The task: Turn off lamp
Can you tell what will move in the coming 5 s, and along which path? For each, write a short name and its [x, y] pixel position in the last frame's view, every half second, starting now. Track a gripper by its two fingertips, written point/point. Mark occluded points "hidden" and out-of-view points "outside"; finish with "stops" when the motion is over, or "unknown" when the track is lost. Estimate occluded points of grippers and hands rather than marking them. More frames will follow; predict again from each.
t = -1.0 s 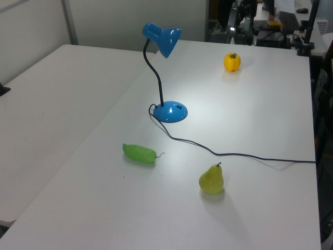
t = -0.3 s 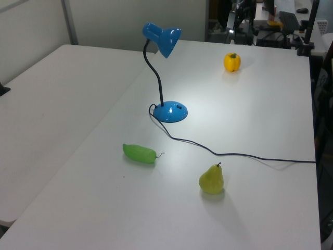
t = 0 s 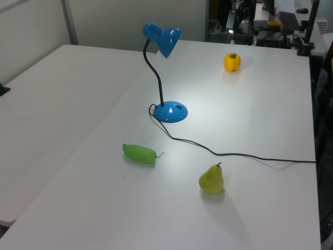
robot gripper: [228, 39]/[242, 40] [233, 41]/[237, 41] [229, 46]/[232, 46] [218, 58]/[220, 59] [202, 75]/[205, 75] [194, 85]/[196, 86] [190, 93]/[192, 94] [185, 102]/[187, 103] [182, 104]/[184, 105] [181, 108]/[184, 109] [181, 108]/[184, 109]

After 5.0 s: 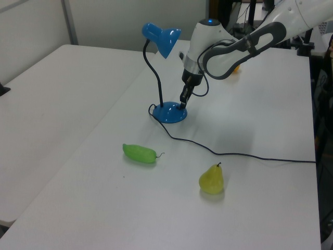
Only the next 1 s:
robot gripper: [181, 108]/[184, 109] [181, 109]/[183, 110] [188, 101]/[191, 102]

